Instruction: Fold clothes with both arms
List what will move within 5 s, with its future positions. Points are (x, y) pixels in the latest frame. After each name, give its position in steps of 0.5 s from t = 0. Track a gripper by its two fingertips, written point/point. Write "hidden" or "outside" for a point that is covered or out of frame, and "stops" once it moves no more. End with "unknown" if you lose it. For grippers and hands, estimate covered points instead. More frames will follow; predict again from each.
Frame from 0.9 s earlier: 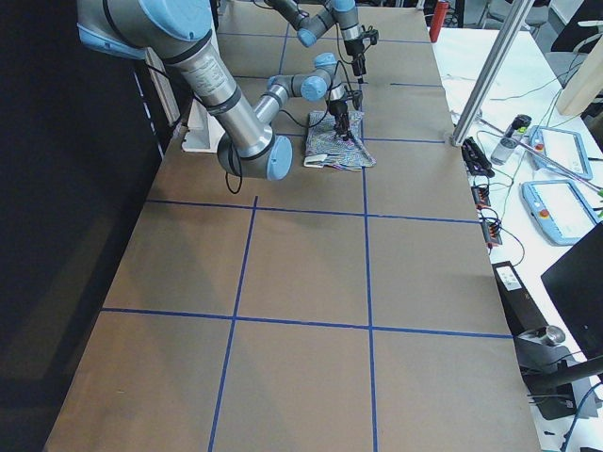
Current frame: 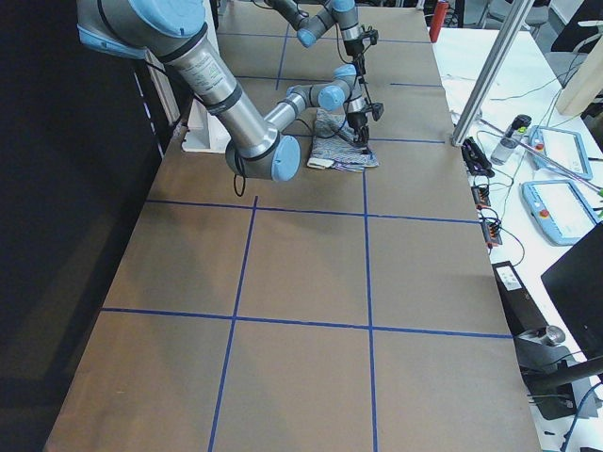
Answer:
striped shirt: (340, 142) (341, 143) (342, 144) (343, 144) (343, 144) (343, 144) (343, 144) (343, 144) (344, 142) (346, 136) (348, 132)
robot's left gripper: (364, 77)/(361, 85) (362, 79)/(359, 87) (350, 91)/(349, 98) (352, 105)/(354, 110) (354, 112)/(355, 116) (352, 115)/(353, 118) (350, 118)/(351, 120) (350, 119)/(350, 119) (352, 117)/(352, 117) (361, 108)/(361, 108) (365, 98)/(364, 102)
robot's right gripper: (366, 155)/(366, 155) (371, 154)/(370, 156) (376, 135)/(373, 147) (373, 134)/(370, 148) (373, 138)/(369, 152) stops

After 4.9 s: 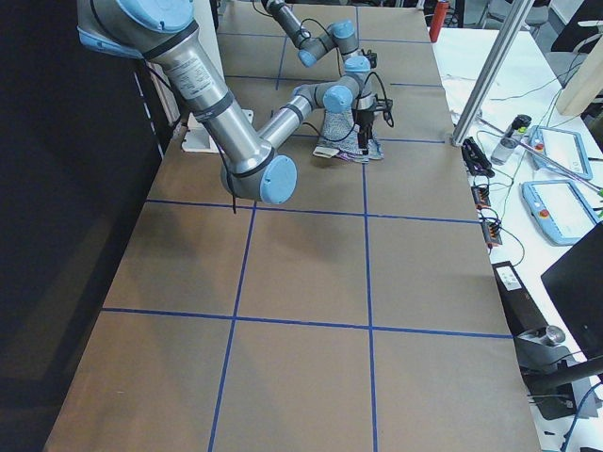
robot's left gripper: (364, 102)/(363, 104) (369, 68)/(363, 78) (375, 21)/(365, 32) (357, 4)/(350, 15) (340, 3)/(336, 11) outside outside stops
robot's right gripper: (370, 141)/(366, 155) (365, 151)/(364, 167) (357, 200)/(365, 221) (323, 264)/(328, 293) (304, 288)/(304, 320) (308, 292)/(308, 324) (311, 291)/(311, 323) (311, 291)/(311, 323) (310, 291)/(311, 323) stops

